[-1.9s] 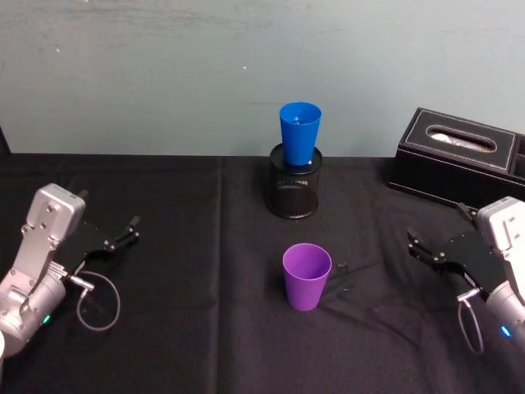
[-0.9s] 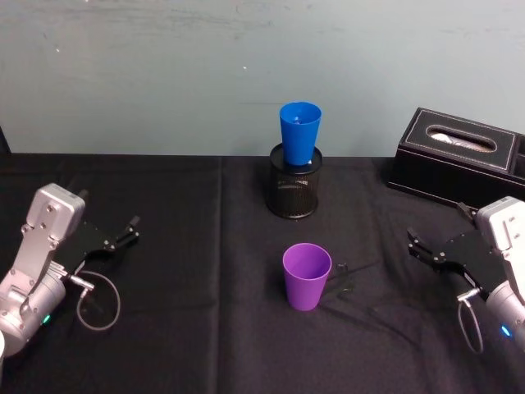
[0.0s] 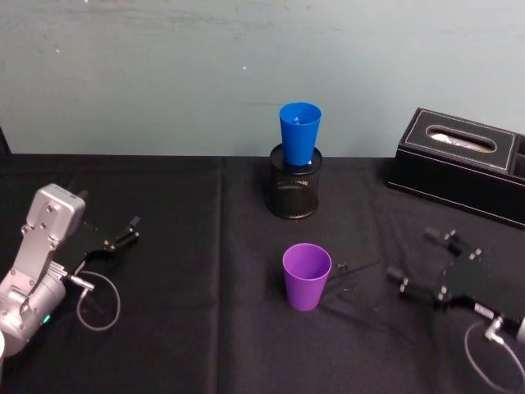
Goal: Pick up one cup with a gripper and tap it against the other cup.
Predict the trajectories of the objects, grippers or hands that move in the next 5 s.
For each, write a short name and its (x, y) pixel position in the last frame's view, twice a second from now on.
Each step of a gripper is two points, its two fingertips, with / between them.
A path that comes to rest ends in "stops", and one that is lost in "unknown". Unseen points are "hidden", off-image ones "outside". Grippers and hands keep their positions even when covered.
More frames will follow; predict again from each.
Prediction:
purple plastic cup: (306, 276) (306, 276) (306, 276) (306, 275) (306, 274) (308, 273) (309, 271) (310, 268) (312, 256) (314, 238) (316, 218)
robot's right gripper: (389, 279)/(423, 240) (363, 316)/(389, 273) (339, 316)/(364, 274) (307, 310)/(334, 269) (294, 284)/(325, 251) (293, 283)/(324, 251) (295, 281)/(322, 253) (297, 278)/(320, 254) (299, 267)/(323, 240) (300, 251)/(325, 224) (302, 228)/(328, 201)

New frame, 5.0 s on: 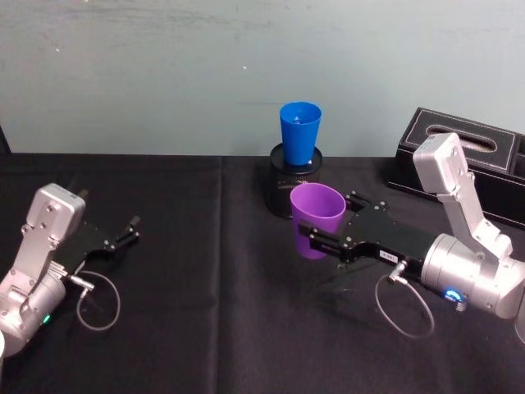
purple plastic cup: (316, 218) (315, 214) (315, 214) (315, 214) (315, 214) (315, 214) (315, 214) (313, 203) (308, 181) (306, 168) (306, 155)
robot's right gripper: (302, 228)/(328, 201) (301, 224)/(327, 197) (301, 224)/(327, 197) (301, 225)/(327, 197) (301, 225)/(326, 197) (301, 225)/(326, 197) (301, 225)/(326, 197) (299, 213)/(326, 187) (292, 188)/(320, 164) (290, 173)/(319, 152) (292, 160)/(321, 141)

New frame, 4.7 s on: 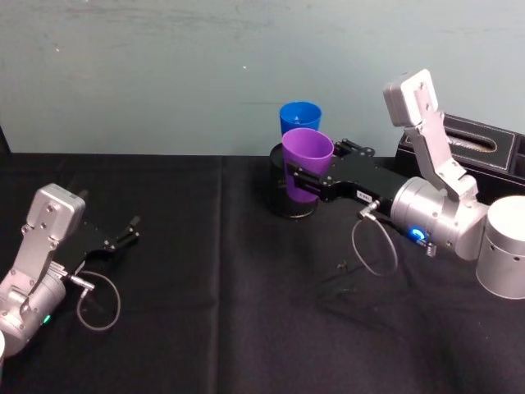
purple plastic cup: (306, 163) (307, 149) (303, 139) (298, 133) (298, 131) (298, 130) (298, 130) (298, 130) (298, 130) (296, 138) (300, 160)
robot's right gripper: (291, 169)/(320, 148) (293, 155)/(322, 137) (287, 143)/(317, 126) (283, 135)/(312, 118) (283, 133)/(312, 116) (283, 134)/(312, 117) (283, 134)/(312, 117) (283, 134)/(312, 117) (283, 134)/(312, 117) (280, 139)/(310, 122) (283, 171)/(310, 150)

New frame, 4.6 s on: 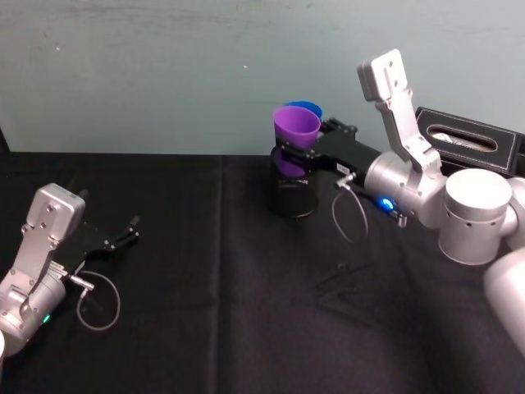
purple plastic cup: (295, 140) (301, 165) (306, 190) (308, 209) (306, 215) stops
robot's right gripper: (280, 144)/(309, 126) (284, 177)/(311, 154) (292, 202)/(317, 177) (296, 217)/(320, 192) (293, 226)/(317, 198) stops

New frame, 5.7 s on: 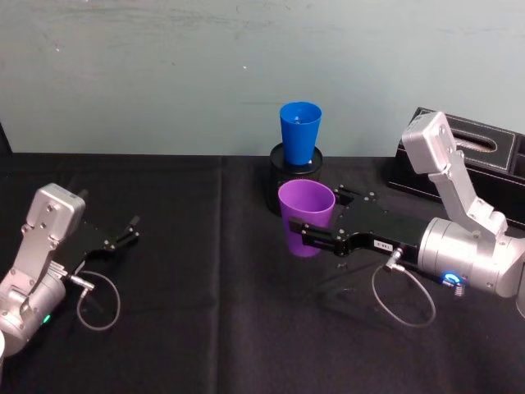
purple plastic cup: (306, 217) (304, 229) (303, 243) (301, 256) (300, 263) (299, 270) stops
robot's right gripper: (293, 226)/(316, 198) (291, 240)/(314, 210) (290, 254)/(313, 225) (289, 269)/(311, 241) (288, 276)/(310, 248) (288, 281)/(309, 253) (287, 281)/(308, 253) (287, 281)/(308, 253) (288, 281)/(309, 253) (288, 281)/(309, 253) (286, 277)/(315, 240)

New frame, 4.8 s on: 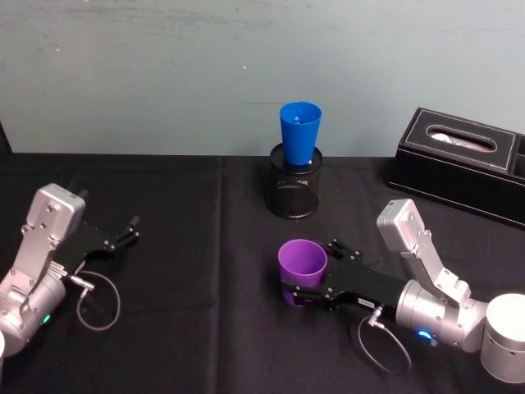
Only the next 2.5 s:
robot's right gripper: (285, 286)/(313, 249) (293, 239)/(325, 207) (353, 209)/(399, 190) (353, 214)/(398, 196) stops

